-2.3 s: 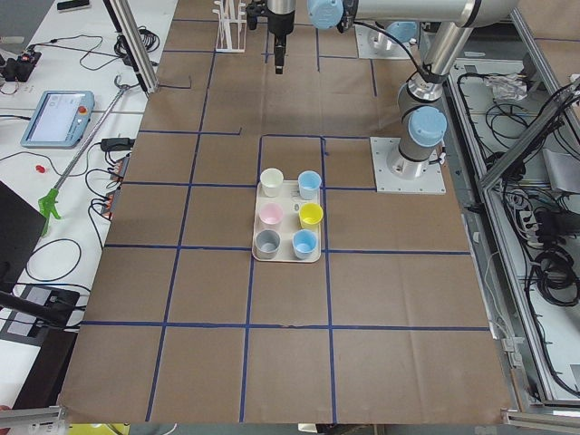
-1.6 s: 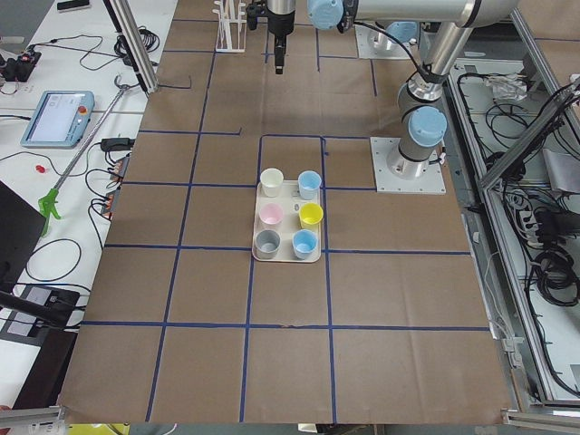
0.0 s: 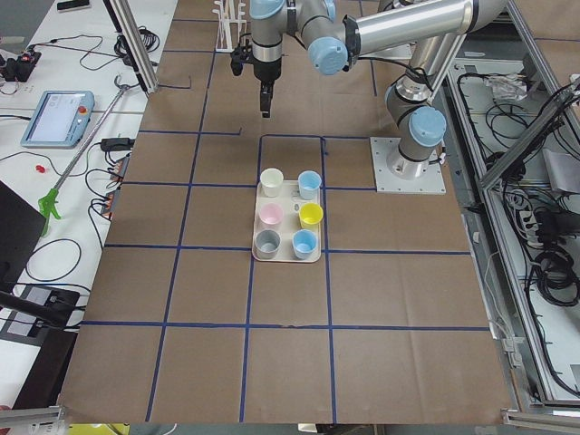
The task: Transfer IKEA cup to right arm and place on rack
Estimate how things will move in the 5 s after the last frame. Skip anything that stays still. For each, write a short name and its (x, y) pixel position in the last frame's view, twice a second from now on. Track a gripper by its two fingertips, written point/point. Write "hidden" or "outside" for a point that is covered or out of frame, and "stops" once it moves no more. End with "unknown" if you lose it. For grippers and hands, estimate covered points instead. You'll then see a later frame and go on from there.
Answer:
cream white cup: (272, 182) (272, 183) (272, 183) (272, 183) (272, 183) (272, 180) (271, 176) (271, 172) (260, 157) (241, 135) (223, 113)
robot's left gripper: (267, 124)/(270, 105) (266, 148)/(269, 129) (270, 171)/(271, 151) (273, 180)/(273, 160) (273, 180)/(273, 160) (274, 181)/(274, 164) (277, 173)/(277, 173) (276, 171)/(276, 170) (264, 147)/(264, 146) (249, 123)/(249, 122) (227, 107)/(227, 107)

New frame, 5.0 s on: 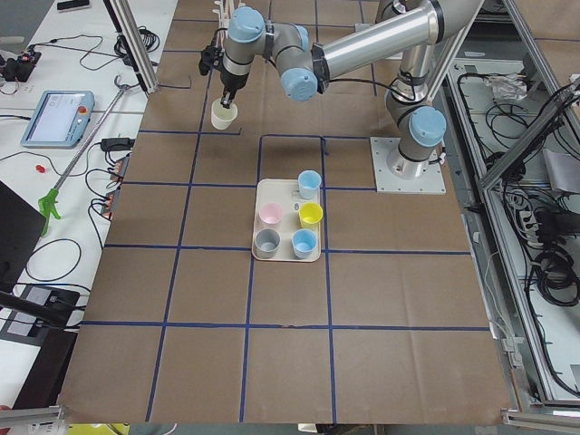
cream white cup: (223, 114) (229, 88) (235, 61) (241, 52) (247, 50) (252, 49) stops
robot's left gripper: (228, 108)/(228, 107) (221, 78)/(222, 78) (247, 48)/(248, 48) (259, 45)/(260, 45) (262, 45)/(263, 44) stops
robot's right gripper: outside (284, 19)/(289, 13) (276, 23)/(286, 28) (270, 19)/(283, 31) (268, 14)/(282, 29) (266, 13)/(279, 29) (262, 22)/(274, 37) (260, 28)/(273, 42) (256, 30)/(270, 45) (252, 31)/(265, 46) (249, 36)/(263, 50)

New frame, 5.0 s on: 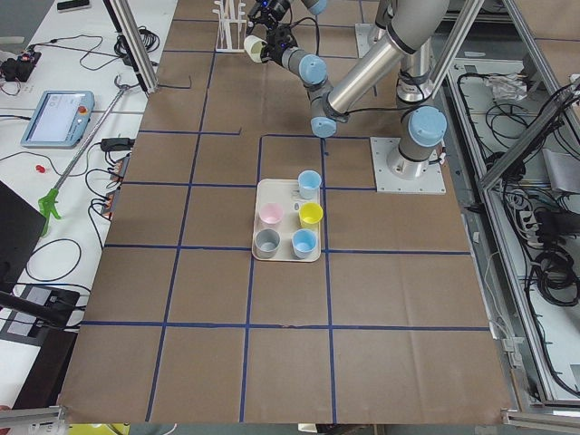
cream white cup: (255, 48) (255, 48) (255, 48) (255, 48) (255, 49) (252, 45) (246, 35) (239, 26) (234, 19) hidden hidden
robot's left gripper: (264, 44)/(265, 43) (264, 44)/(265, 44) (264, 44)/(265, 44) (264, 44)/(265, 44) (263, 44)/(265, 43) (257, 50)/(273, 37) (250, 65)/(267, 49) (241, 71)/(256, 52) (223, 73)/(234, 51) (233, 71)/(237, 50) (265, 75)/(265, 55)
robot's right gripper: (249, 36)/(263, 50) (248, 40)/(262, 54) (246, 43)/(260, 57) (246, 46)/(257, 57) (247, 47)/(257, 57) (246, 47)/(257, 56) (241, 40)/(251, 50) (229, 22)/(235, 29) (219, 5)/(222, 5) outside outside

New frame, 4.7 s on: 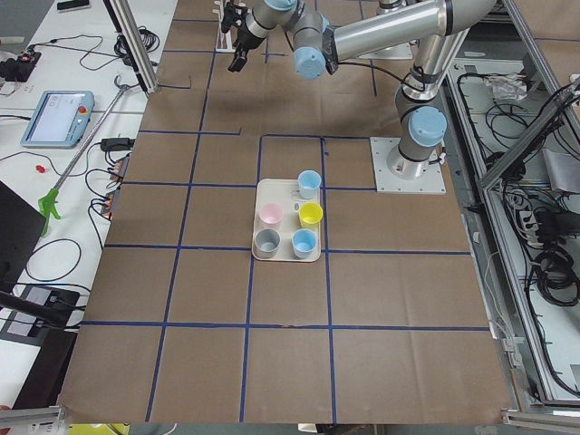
cream white cup: hidden hidden (211, 0) (212, 3) (213, 8) (214, 14) (215, 17) stops
robot's left gripper: (246, 74)/(248, 53) (271, 72)/(271, 53) (278, 71)/(278, 52) (287, 88)/(287, 69) (299, 129)/(299, 108) (307, 146)/(307, 124) (309, 155)/(311, 134) (311, 170)/(313, 149) (310, 177)/(313, 157) (311, 183)/(313, 163) (313, 183)/(314, 168)
robot's right gripper: outside outside outside outside (209, 1)/outside (209, 4)/outside (211, 5)/outside outside outside outside outside

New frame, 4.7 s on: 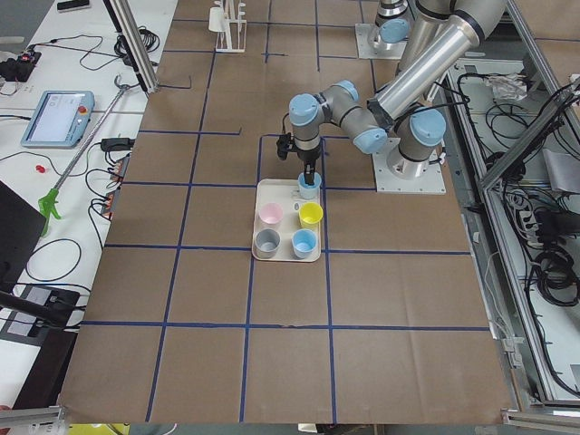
light blue cup: (309, 186) (306, 182) (303, 179) (284, 165) (244, 139) (214, 113) (189, 87) (208, 68) (219, 56) (226, 49) (230, 46)
robot's left gripper: (311, 184)/(313, 164) (313, 180)/(314, 174) (312, 179)/(312, 178) (292, 156)/(292, 155) (253, 129)/(253, 129) (215, 111)/(215, 110) (200, 84)/(200, 84) (219, 67)/(220, 67) (231, 52)/(232, 52) (239, 40)/(240, 40) (243, 38)/(243, 38)
robot's right gripper: outside outside outside outside/(232, 10) (236, 6)/(246, 21) (241, 3)/(250, 22) (243, 6)/(252, 26) (242, 10)/(252, 30) (241, 16)/(252, 35) (239, 17)/(250, 36) (236, 17)/(247, 37)

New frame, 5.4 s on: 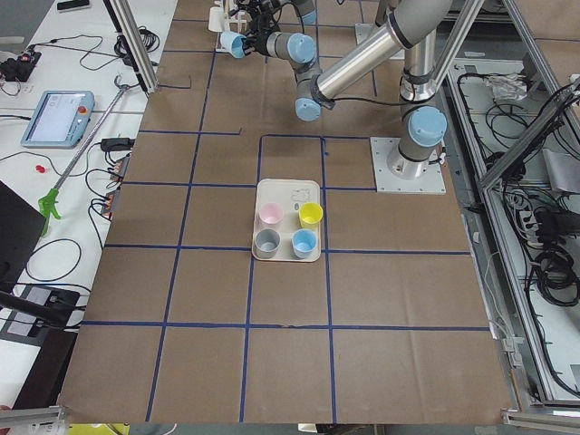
light blue cup: (233, 43) (233, 43) (233, 43) (233, 43) (233, 44) (233, 45) (232, 42) (229, 37) (227, 31) (222, 20) (217, 6)
robot's left gripper: (244, 41)/(244, 40) (244, 41)/(244, 41) (244, 42)/(244, 41) (244, 41)/(244, 41) (244, 41)/(244, 41) (244, 41)/(244, 41) (240, 42)/(245, 39) (235, 49)/(252, 36) (234, 67)/(248, 51) (229, 76)/(241, 56) (230, 86)/(236, 65)
robot's right gripper: (231, 17)/(242, 37) (227, 25)/(239, 45) (225, 28)/(237, 48) (224, 33)/(236, 52) (224, 35)/(236, 55) (225, 40)/(234, 54) (225, 40)/(234, 54) (224, 39)/(233, 53) (219, 29)/(227, 42) (214, 14)/(217, 23) outside

